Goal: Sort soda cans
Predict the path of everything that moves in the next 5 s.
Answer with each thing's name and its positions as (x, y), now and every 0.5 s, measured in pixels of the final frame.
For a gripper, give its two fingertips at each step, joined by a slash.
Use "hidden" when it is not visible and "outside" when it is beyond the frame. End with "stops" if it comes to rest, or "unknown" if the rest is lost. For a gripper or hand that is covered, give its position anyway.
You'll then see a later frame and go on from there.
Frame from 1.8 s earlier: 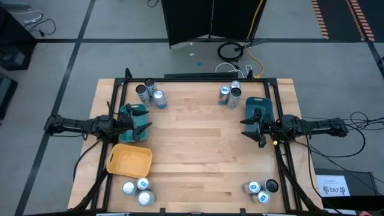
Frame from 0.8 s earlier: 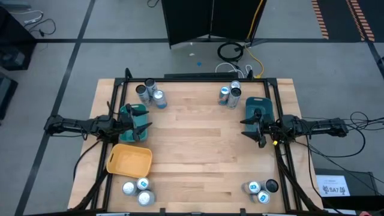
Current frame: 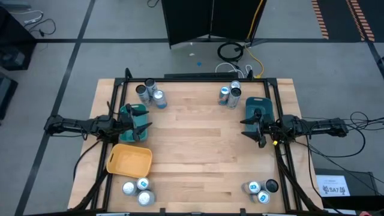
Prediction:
robot's right gripper: (241, 132)/(240, 122) (241, 132)/(240, 122) (241, 132)/(240, 122) (241, 132)/(240, 122) (241, 132)/(240, 122) (241, 131)/(240, 122) (242, 119)/(243, 112) (245, 109)/(248, 104) (247, 105)/(252, 98) (245, 102)/(250, 95) (231, 106)/(236, 100)

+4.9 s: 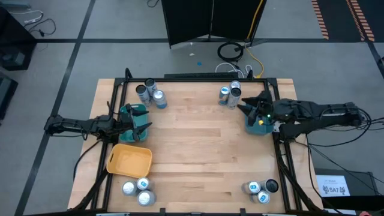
dark blue plastic bin: (259, 116) (259, 116) (259, 116) (259, 116) (256, 120) (238, 131) (218, 133) (211, 132) stops
robot's right gripper: (235, 106)/(239, 100) (228, 108)/(234, 104) (244, 121)/(252, 120) (244, 126)/(249, 126) (242, 132)/(242, 132) (223, 144)/(223, 144) (199, 146)/(199, 146) (201, 144)/(201, 144) (198, 144)/(202, 143) (198, 138)/(203, 136) (198, 137)/(203, 136)

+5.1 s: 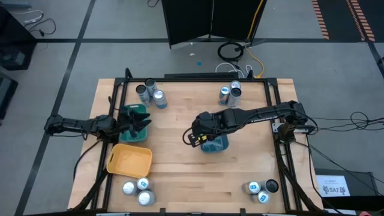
robot's left gripper: (150, 115)/(151, 121) (145, 107)/(146, 113) (141, 107)/(147, 114) (138, 114)/(146, 118) (141, 130)/(148, 131) (137, 143)/(146, 144) (122, 159)/(132, 161) (114, 158)/(124, 160) (109, 153)/(118, 154) (113, 156)/(121, 157) (117, 157)/(118, 157)
robot's right gripper: (198, 137)/(203, 135) (198, 137)/(203, 135) (198, 135)/(202, 132) (211, 140)/(215, 136) (228, 150)/(231, 147) (242, 158)/(245, 154) (244, 158)/(246, 155) (243, 160)/(245, 156) (241, 161)/(244, 158) (239, 159)/(242, 156) (237, 156)/(240, 154)

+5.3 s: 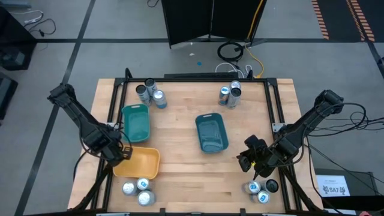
dark blue plastic bin: (212, 133) (212, 133) (212, 133) (212, 133) (212, 133) (212, 133) (212, 133) (212, 133) (212, 133) (212, 133) (203, 134)
orange plastic bin: (137, 162) (136, 158) (149, 142) (162, 127) (166, 131) (170, 135) stops
robot's left gripper: (118, 157)/(118, 157) (118, 150)/(118, 150) (128, 131)/(128, 131) (146, 110)/(147, 110) (165, 103)/(165, 103) (171, 115)/(171, 115) (173, 117)/(173, 119) (171, 106)/(171, 108) (151, 100)/(153, 102) (139, 112)/(141, 113) (142, 120)/(144, 121)
robot's right gripper: (237, 156)/(240, 154) (237, 156)/(240, 154) (237, 156)/(240, 154) (236, 156)/(239, 154) (235, 154)/(238, 152) (234, 151)/(237, 149) (234, 151)/(237, 149) (234, 147)/(238, 146) (234, 134)/(237, 133) (231, 130)/(231, 130) (217, 136)/(217, 136)

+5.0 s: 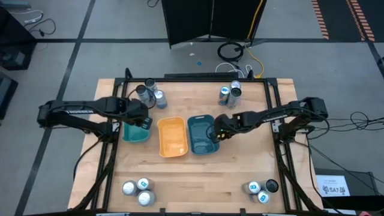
teal green plastic bin: (136, 123) (136, 123) (136, 123) (136, 123) (136, 123) (136, 123) (136, 123) (134, 123) (132, 120) (134, 115) (144, 112)
robot's left gripper: (142, 120)/(144, 121) (145, 122)/(147, 123) (146, 122)/(148, 123) (150, 123)/(152, 124) (148, 120)/(150, 121) (146, 119)/(148, 119) (145, 119)/(151, 119) (146, 124)/(150, 125) (141, 126)/(141, 126) (144, 118)/(144, 118) (157, 121)/(157, 121)
robot's right gripper: (217, 136)/(217, 136) (214, 143)/(214, 143) (218, 142)/(218, 142) (227, 140)/(227, 140) (230, 140)/(230, 140) (229, 139)/(229, 139) (230, 142)/(230, 142) (231, 144)/(231, 144) (231, 145)/(231, 145) (231, 144)/(231, 144) (237, 141)/(237, 141)

